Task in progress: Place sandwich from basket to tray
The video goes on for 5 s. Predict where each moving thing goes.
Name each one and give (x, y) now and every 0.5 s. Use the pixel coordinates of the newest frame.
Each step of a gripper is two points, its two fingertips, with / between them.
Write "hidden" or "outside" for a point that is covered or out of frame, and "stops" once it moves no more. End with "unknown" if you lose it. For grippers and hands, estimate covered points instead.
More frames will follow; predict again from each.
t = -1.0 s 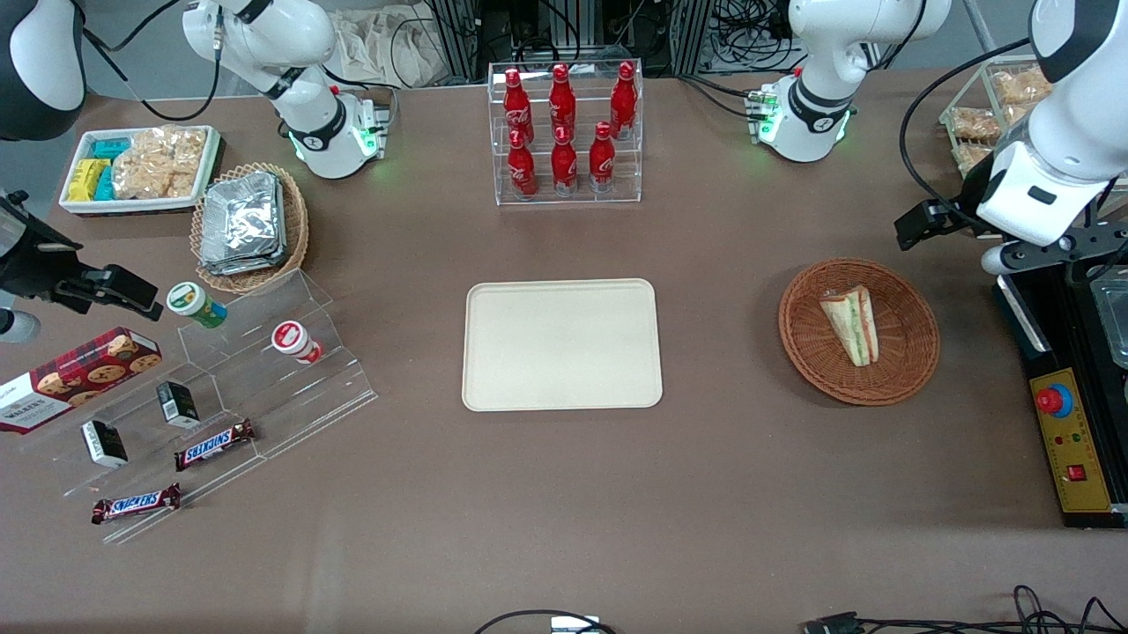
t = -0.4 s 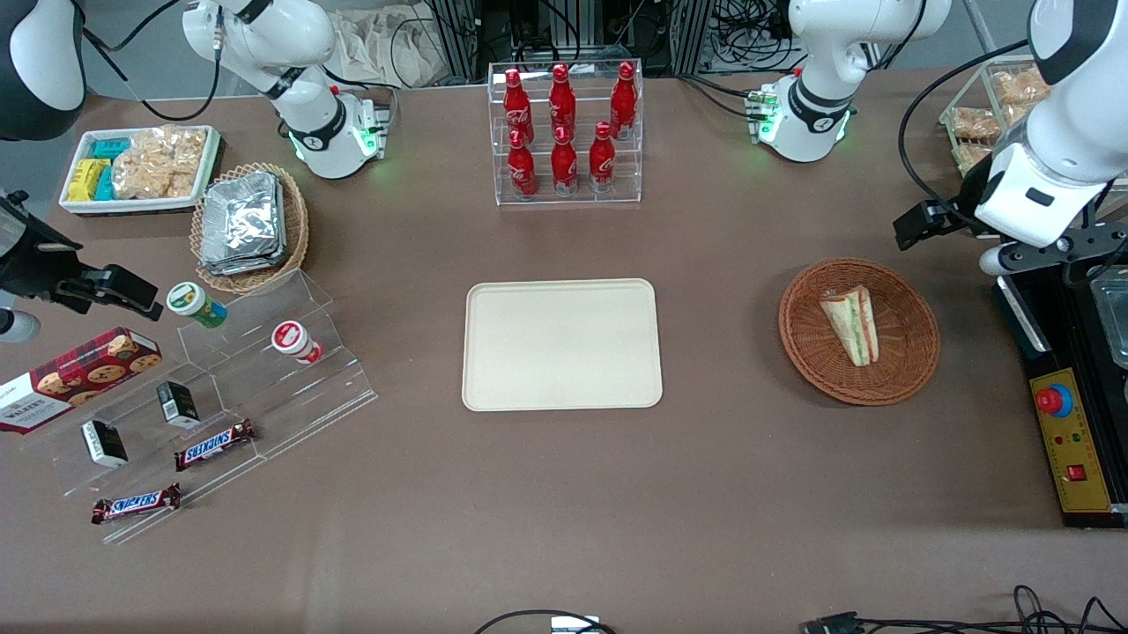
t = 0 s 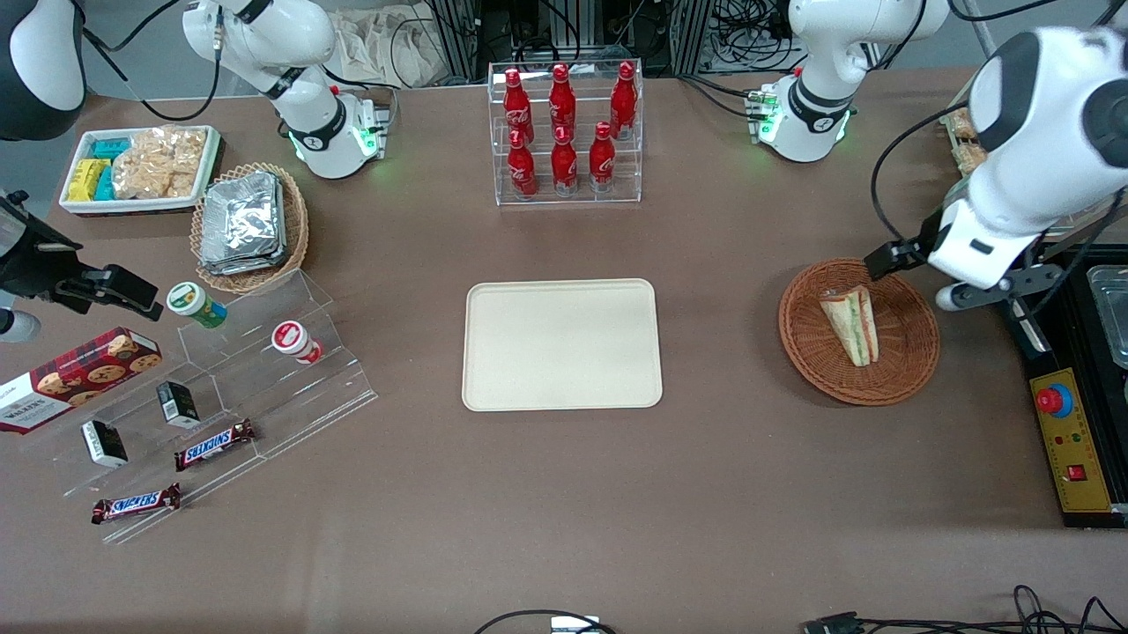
wrapped triangular sandwich: (851, 324) (851, 324) (851, 324) (852, 324) (857, 319) (889, 277) (906, 239) (724, 229) (660, 278) (634, 328) (627, 337)
gripper: (876, 273)/(936, 259) (852, 300)/(902, 285) (837, 322)/(881, 308) (831, 322)/(871, 309) (846, 314)/(861, 309) (898, 254)/(909, 251) (900, 221)/(916, 220) (719, 199)/(735, 199) (646, 239)/(660, 238) (628, 303)/(640, 303) (622, 324)/(633, 324)

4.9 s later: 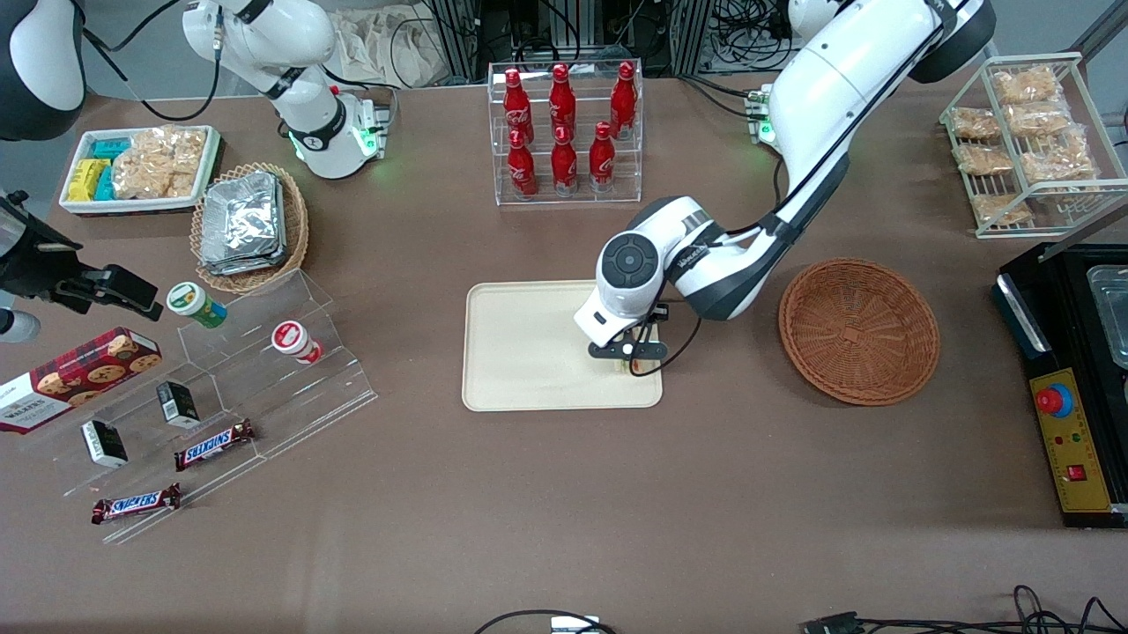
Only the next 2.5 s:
gripper: (623, 322)/(634, 323) (621, 326)/(632, 326) (615, 327)/(642, 326) (610, 326)/(656, 324) (657, 300)/(714, 290) (813, 276)/(877, 260)

